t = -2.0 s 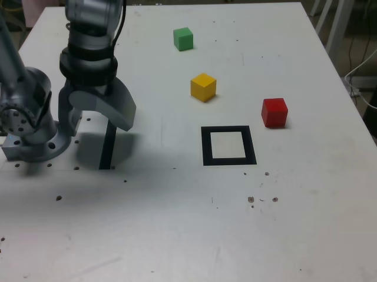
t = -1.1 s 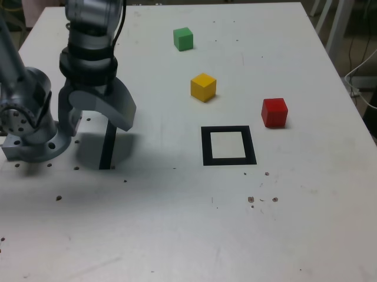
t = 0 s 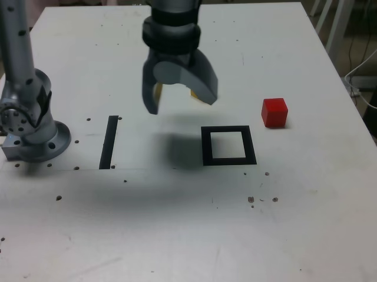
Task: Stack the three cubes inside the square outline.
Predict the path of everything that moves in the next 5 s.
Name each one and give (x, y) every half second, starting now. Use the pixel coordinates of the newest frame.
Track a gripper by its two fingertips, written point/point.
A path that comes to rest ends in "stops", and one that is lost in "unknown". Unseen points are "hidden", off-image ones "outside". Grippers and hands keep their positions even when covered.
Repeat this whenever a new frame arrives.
red cube: (274, 113) (274, 113) (274, 113) (274, 113) (274, 113) (273, 113) (264, 107) (244, 107) (219, 122) (221, 133) (225, 138)
gripper: (210, 116)/(158, 107) (256, 111)/(203, 104) (287, 110)/(235, 104) (302, 113)/(252, 107) (300, 126)/(261, 119) (275, 125)/(261, 122) (271, 123)/(257, 121) (247, 115)/(231, 112) (227, 135)/(211, 132) (230, 147)/(213, 145) (232, 152)/(217, 149)

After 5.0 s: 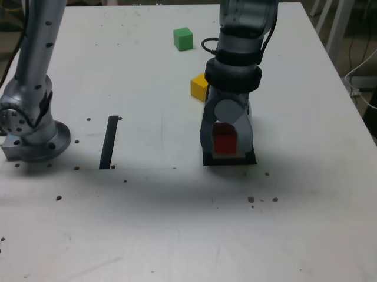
yellow cube: (203, 88) (203, 88) (203, 88) (203, 88) (203, 88) (204, 88) (205, 88) (206, 88) (204, 86) (213, 86) (223, 101)
gripper: (232, 152)/(217, 149) (257, 152)/(219, 146) (262, 147)/(211, 141) (236, 99)/(188, 98) (224, 81)/(182, 86) (228, 90)/(191, 94) (207, 95)/(194, 95) (206, 95)/(195, 95) (208, 93)/(196, 92) (217, 94)/(203, 92) (230, 108)/(215, 105)

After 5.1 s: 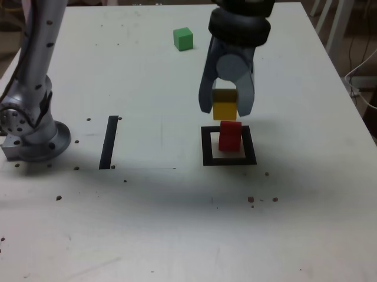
yellow cube: (225, 105) (228, 110) (231, 116) (232, 118) stops
gripper: (231, 112)/(215, 109) (236, 122)/(221, 119) (243, 126)/(222, 121) (256, 134)/(218, 123) (255, 100)/(204, 90) (217, 56)/(172, 52) (206, 39)/(165, 36) (206, 34)/(168, 31) (204, 39)/(169, 37) (182, 50)/(170, 48) (181, 49)/(171, 48)

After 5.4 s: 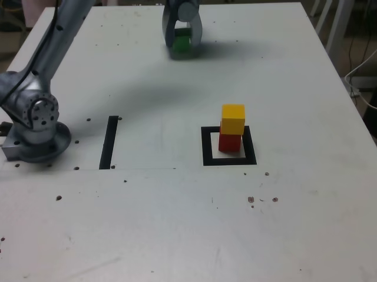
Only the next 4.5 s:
green cube: (182, 40) (193, 35) (204, 48) (212, 74) (220, 89) (229, 96) (234, 100) stops
gripper: (184, 48)/(174, 46) (195, 39)/(183, 37) (210, 57)/(196, 54) (217, 86)/(202, 83) (226, 104)/(210, 99) (233, 111)/(218, 106) (264, 119)/(220, 106) (268, 115)/(215, 100) (218, 93)/(164, 80) (193, 117)/(140, 112)

